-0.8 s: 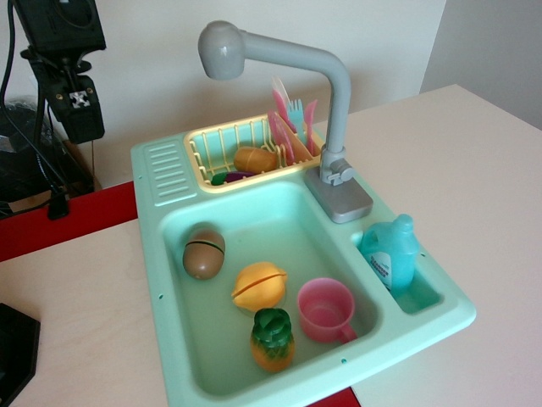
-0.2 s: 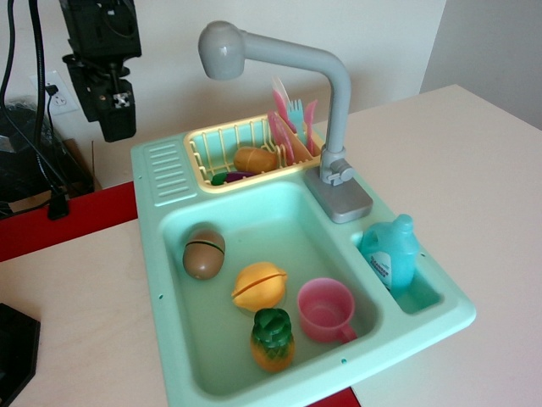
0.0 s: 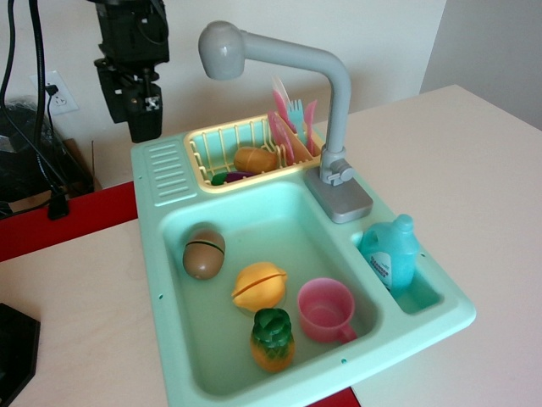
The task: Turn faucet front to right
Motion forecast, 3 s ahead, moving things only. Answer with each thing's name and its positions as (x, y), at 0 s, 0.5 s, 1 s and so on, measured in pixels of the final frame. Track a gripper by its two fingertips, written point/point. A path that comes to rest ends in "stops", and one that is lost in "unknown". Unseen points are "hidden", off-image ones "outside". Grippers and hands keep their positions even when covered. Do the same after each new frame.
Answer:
gray toy faucet: (303, 92) (303, 92) (312, 109) (314, 121) (313, 118) (312, 111) (312, 107)
black robot gripper: (147, 138)/(122, 120) (191, 147)/(166, 127) (218, 191)/(193, 162) (222, 222)/(196, 187) (172, 203)/(148, 172) (112, 175)/(89, 151) (76, 159)/(54, 137)

